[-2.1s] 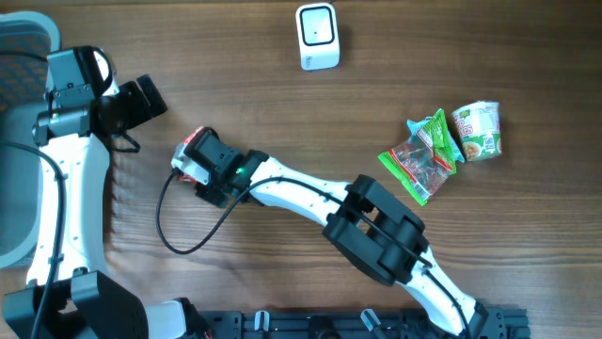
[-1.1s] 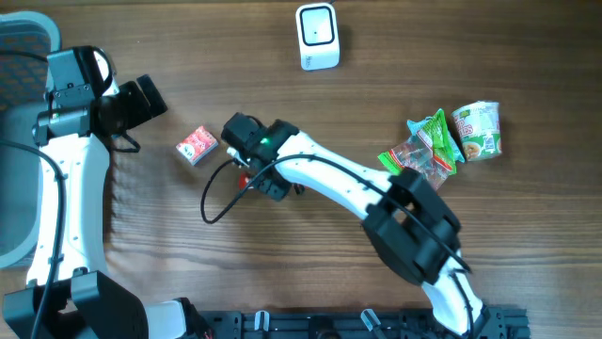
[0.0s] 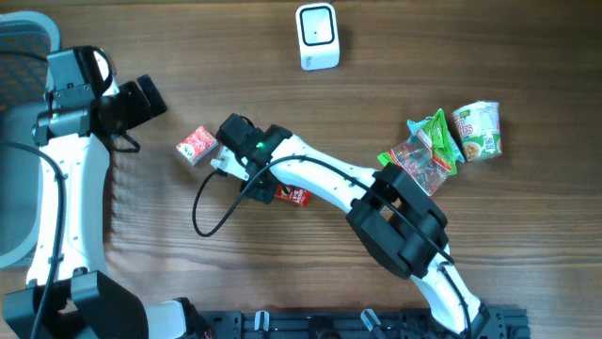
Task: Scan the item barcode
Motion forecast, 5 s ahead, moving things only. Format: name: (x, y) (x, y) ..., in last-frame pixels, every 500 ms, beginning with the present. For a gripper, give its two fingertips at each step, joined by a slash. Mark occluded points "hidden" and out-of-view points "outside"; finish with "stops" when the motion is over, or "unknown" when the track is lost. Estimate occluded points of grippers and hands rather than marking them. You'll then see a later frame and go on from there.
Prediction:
red stick sachet: (277, 189) (276, 179) (289, 153) (287, 146) (285, 139) (277, 144) (278, 162) (289, 184) (293, 186) (302, 190) (315, 195)
robot's left gripper: (113, 116)/(157, 95) (113, 117)/(157, 95) (133, 120)/(172, 96) (247, 153)/(272, 148) (283, 143)/(303, 146) (284, 140)/(284, 140) (276, 158)/(276, 158) (286, 188)/(292, 188) (254, 153)/(264, 151) (181, 153)/(217, 128) (181, 153)/(217, 128)
robot's right gripper: (258, 187)/(258, 186) (256, 169)/(256, 169) (275, 139)/(275, 139) (268, 124)/(268, 124) (263, 122)/(263, 122) (262, 118)/(262, 118) (299, 123)/(309, 125) (339, 133)/(352, 133) (299, 139)/(331, 140) (277, 179)/(279, 179) (332, 173)/(332, 173)

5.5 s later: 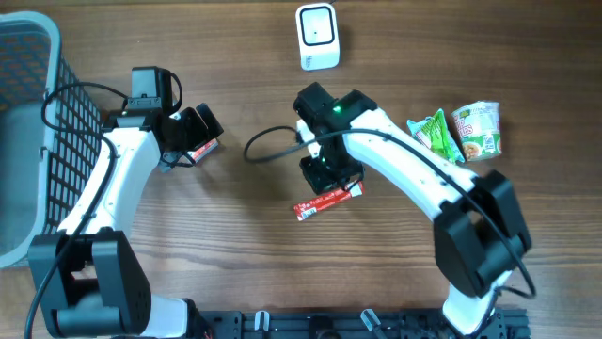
red stick sachet: (328, 201) hidden hidden (326, 190) (328, 189) (333, 186) (317, 183) (320, 142) hidden (330, 13) (338, 24)
robot's left gripper: (181, 153)/(217, 128) (181, 153)/(217, 128) (181, 153)/(217, 128) (181, 153)/(217, 128) (181, 153)/(217, 128) (181, 149)/(217, 124) (147, 131)/(180, 100) (136, 134)/(167, 101) stops
robot's right gripper: (321, 190)/(321, 190) (306, 226)/(307, 224) (296, 191)/(303, 184) (333, 193)/(348, 181) (340, 203)/(349, 196) (349, 200)/(350, 200) (333, 203)/(333, 203) (333, 179)/(334, 179) (353, 65)/(353, 65) (335, 12)/(335, 12) (344, 43)/(344, 43)

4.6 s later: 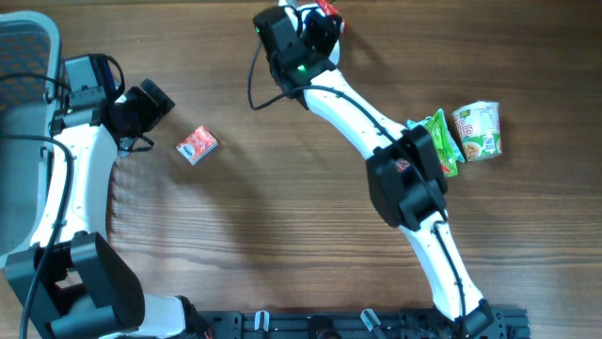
red stick sachet: (330, 13) (340, 26) (361, 98) (376, 153) (387, 153) stops
small red tissue pack: (197, 145) (197, 145) (197, 145) (197, 145) (197, 145) (200, 147) (208, 152) (214, 155) hidden (219, 154) (275, 165)
robot's left gripper: (135, 133)/(167, 101) (135, 133)/(167, 101) (135, 133)/(167, 101) (135, 133)/(167, 101) (135, 133)/(167, 101) (140, 131)/(166, 105) (170, 129)/(182, 120) (212, 176)/(216, 172) (222, 149)/(234, 142) (192, 135)/(196, 133) (255, 168)/(256, 168)
robot's right gripper: (337, 20)/(337, 20) (351, 38)/(351, 37) (385, 112)/(385, 112) (389, 169)/(389, 169) (374, 152)/(398, 148) (328, 145)/(350, 142) (323, 146)/(359, 141) (323, 144)/(358, 139) (321, 138)/(359, 143) (317, 123)/(354, 130) (317, 123)/(354, 130)

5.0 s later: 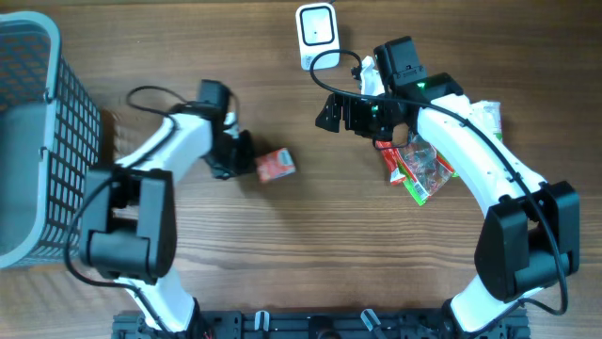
small red tissue pack: (275, 165) (312, 162) (311, 163) (309, 163) (308, 163) (304, 166) (303, 173) (303, 181) (289, 172) (272, 147) (267, 141)
robot's left gripper: (255, 168)/(256, 168) (278, 166)/(280, 166) (207, 149)/(239, 130) (192, 152)/(227, 129) (192, 152)/(227, 129) (192, 152)/(227, 129) (192, 152)/(227, 129) (192, 152)/(227, 129) (231, 152)/(249, 139) (258, 136)/(278, 125) (256, 141)/(278, 130)
robot's right gripper: (317, 123)/(354, 130) (325, 119)/(345, 126) (302, 157)/(325, 154) (315, 154)/(331, 154) (313, 164)/(326, 165) (315, 169)/(316, 169) (311, 183)/(312, 184) (318, 196)/(319, 197) (296, 178)/(297, 179) (278, 159)/(279, 160) (274, 149)/(275, 151)

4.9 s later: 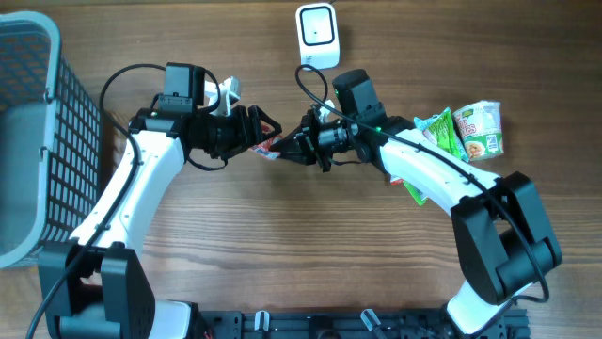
small red tissue pack: (267, 142) (269, 137) (249, 170) (277, 201) (277, 199) (277, 197) hidden hidden hidden hidden hidden
robot's left gripper: (256, 141)/(279, 130) (263, 136)/(267, 134) (243, 163)/(243, 163) (273, 195)/(276, 195) (263, 196)/(283, 191) (248, 150)/(281, 137) (172, 127)/(205, 97) stops
robot's right gripper: (273, 151)/(274, 153) (273, 144)/(277, 151) (302, 153)/(323, 164) (320, 150)/(351, 155) (319, 151)/(354, 156) (318, 160)/(356, 160) (259, 210)/(293, 187) (265, 200)/(287, 186) (271, 199)/(284, 191) (275, 197)/(279, 194) (323, 163)/(326, 161)

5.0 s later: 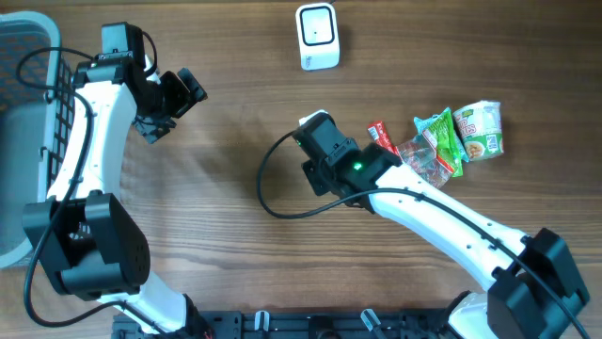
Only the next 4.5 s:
small red tissue pack: hidden hidden (319, 179) (319, 179) (318, 180) (341, 104) (357, 19) hidden hidden (395, 135)
robot's right gripper: (323, 163)/(326, 161) (320, 176)/(336, 170) (318, 169)/(333, 167) (326, 179)/(340, 175) (324, 183)/(331, 181) (348, 134)/(349, 133) (359, 17)/(360, 16) (335, 34)/(336, 34) (398, 72)/(399, 71) (393, 129)/(406, 127)

